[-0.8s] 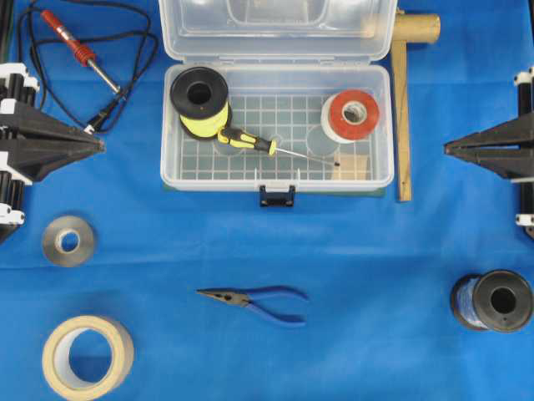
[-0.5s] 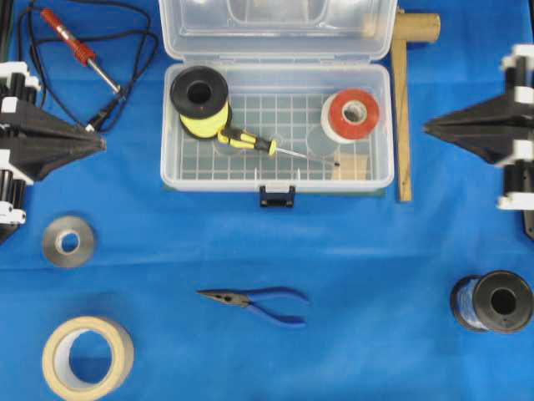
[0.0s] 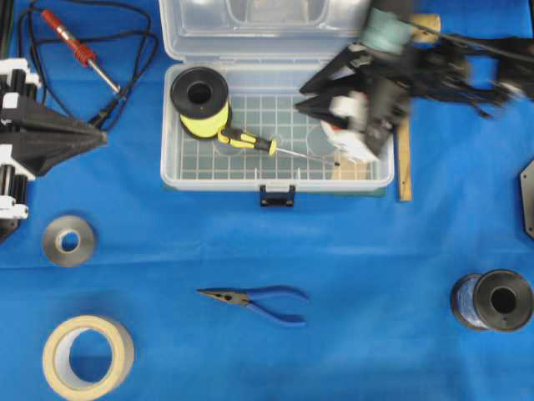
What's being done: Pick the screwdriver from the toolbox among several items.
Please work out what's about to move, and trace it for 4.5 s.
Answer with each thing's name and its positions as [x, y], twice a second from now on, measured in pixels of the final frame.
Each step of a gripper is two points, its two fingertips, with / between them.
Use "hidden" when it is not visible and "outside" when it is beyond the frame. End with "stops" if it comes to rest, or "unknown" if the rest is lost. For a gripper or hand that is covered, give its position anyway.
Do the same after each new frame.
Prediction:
yellow and black screwdriver: [269, 146] [269, 146] [269, 146] [273, 149] [278, 177] [261, 259] [254, 267] [250, 271] stops
robot's left gripper: [98, 136]/[98, 142] [97, 134]/[97, 140] [97, 135]/[97, 140] [95, 134]/[95, 140] [96, 135]/[95, 140] [95, 132]/[95, 138] [95, 129]/[95, 135] [94, 129]/[94, 135] [87, 127]/[86, 132] unknown
robot's right gripper: [294, 112]/[306, 84] [247, 145]/[270, 109] [249, 156]/[270, 125] [253, 144]/[263, 129] [261, 193]/[270, 172] [239, 261]/[247, 241] [228, 275]/[235, 256] [232, 262]/[249, 217] [326, 221]/[338, 166] unknown

